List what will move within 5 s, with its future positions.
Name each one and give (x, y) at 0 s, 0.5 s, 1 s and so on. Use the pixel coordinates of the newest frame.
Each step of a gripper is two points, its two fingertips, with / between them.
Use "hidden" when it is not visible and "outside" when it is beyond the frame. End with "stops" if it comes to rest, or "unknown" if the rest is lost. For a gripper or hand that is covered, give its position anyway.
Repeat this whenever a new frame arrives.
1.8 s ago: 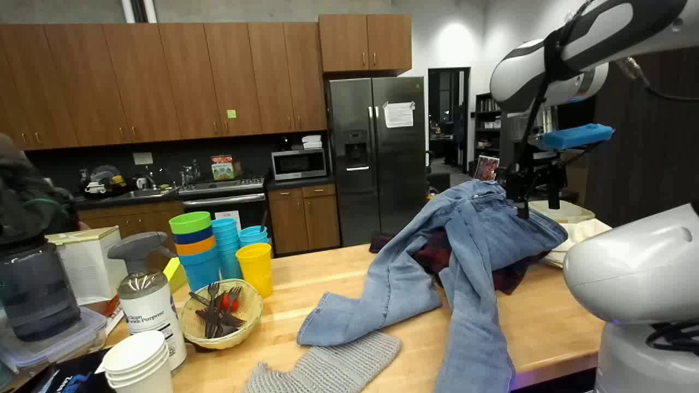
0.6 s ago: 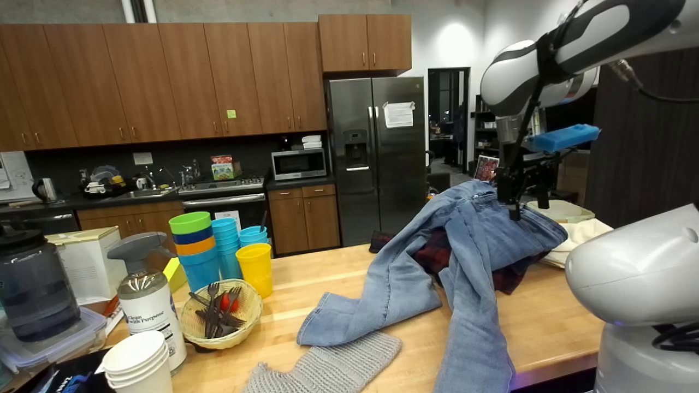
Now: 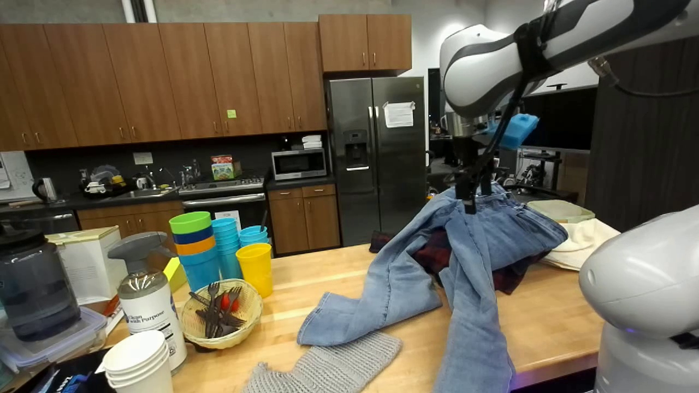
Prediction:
gripper: (486, 196)/(472, 214) (447, 189)/(444, 208) (420, 200)/(431, 218) (409, 205)/(430, 221) (408, 205)/(429, 220) (407, 206)/(429, 221) (387, 238)/(414, 251) (369, 273)/(402, 283) (361, 285)/(396, 294) (359, 301)/(393, 307) (345, 310)/(380, 316)

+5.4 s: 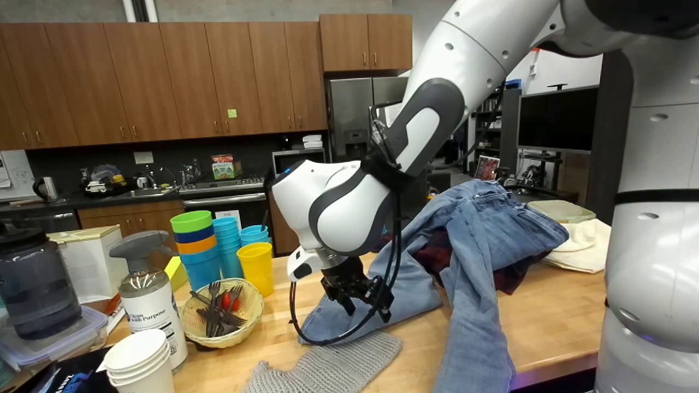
blue jeans: (450, 273) (450, 273) (450, 272) (446, 270) (442, 270) (438, 270) (432, 269) (426, 268) (420, 268) (414, 274) (412, 277)
gripper: (354, 313)/(387, 319) (367, 313)/(395, 320) (377, 317)/(387, 320) (365, 304)/(368, 305) (349, 276)/(352, 277) (363, 246)/(366, 246) (347, 257)/(349, 257) (312, 277)/(313, 276) (269, 261)/(270, 261) (257, 252)/(260, 256) (261, 236)/(269, 246)

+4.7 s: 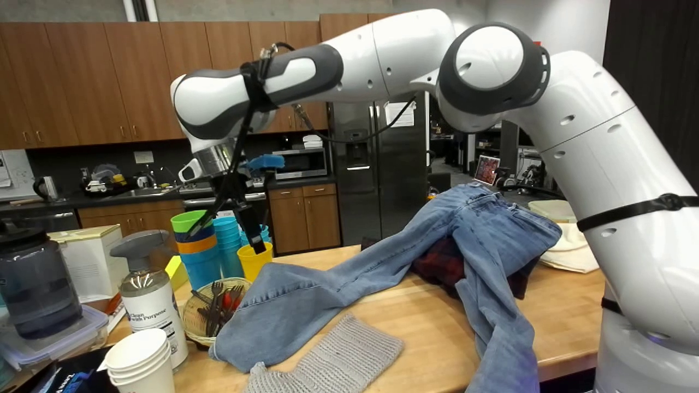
gripper: (257, 246)/(263, 253) (273, 232)/(284, 244) (315, 238)/(328, 250) (354, 247)/(370, 264) (395, 283)/(418, 304) (404, 288)/(432, 311) (413, 295)/(447, 317) (429, 302)/(459, 321) (422, 307)/(449, 323) (461, 306)/(497, 312) (492, 292)/(534, 293)

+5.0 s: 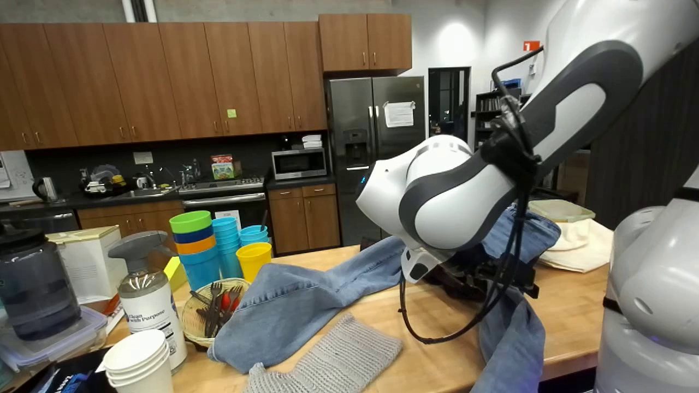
blue jeans: (415, 277) (415, 277) (415, 277) (415, 277) (415, 277) (415, 277) (415, 277) (413, 278) (408, 278) (396, 279) (384, 279)
gripper: (492, 292)/(534, 293) (503, 287)/(544, 290) (499, 286)/(528, 290) (483, 288)/(524, 294) (486, 293)/(523, 301) (495, 296)/(531, 303) (507, 300)/(533, 305) (517, 303)/(523, 304) (471, 291)/(473, 292) (418, 270)/(420, 271) (378, 237)/(380, 238)

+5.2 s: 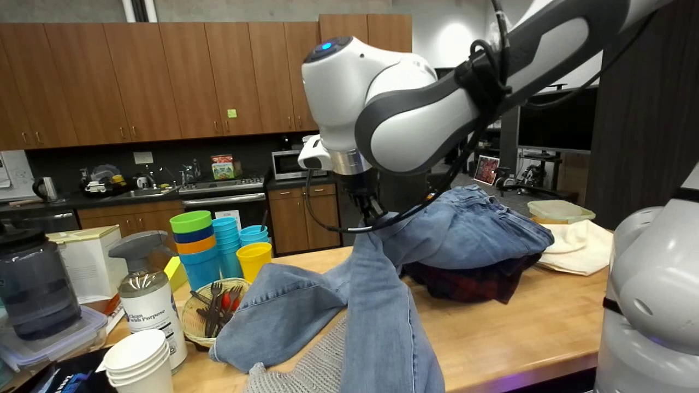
blue jeans: (378, 278) (374, 276) (371, 274) (368, 271) (365, 270) (363, 271) (363, 279) (363, 288) stops
gripper: (369, 225)/(370, 226) (362, 203)/(363, 205) (360, 179)/(361, 181) (357, 176)/(357, 178) (343, 174)/(343, 175) (342, 168)/(344, 172) (345, 162)/(352, 176) (352, 178)/(369, 200) (384, 204)/(408, 226) (403, 251)/(432, 273) (400, 289)/(431, 319)

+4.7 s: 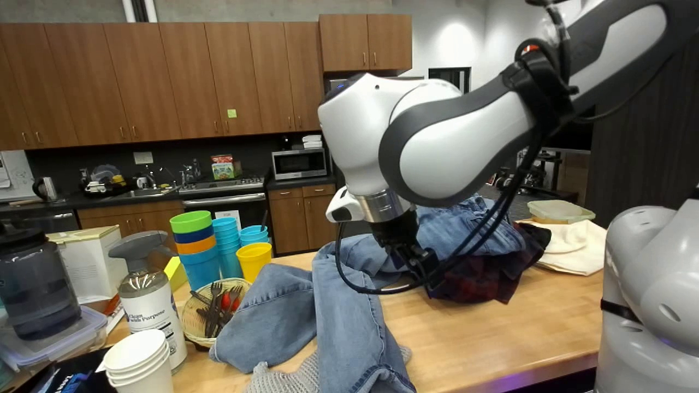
blue jeans: (363, 288) (363, 288) (363, 288) (363, 288) (363, 288) (361, 288) (357, 288) (352, 286) (348, 284) (344, 283) (342, 282)
gripper: (401, 268)/(432, 294) (396, 309)/(427, 342) (372, 336)/(403, 373) (373, 353)/(400, 387) (383, 369)/(393, 382) (383, 372)/(388, 377) (359, 359)/(365, 363) (323, 341)/(330, 344) (271, 347)/(279, 349) (239, 357)/(247, 358) (209, 352)/(218, 352)

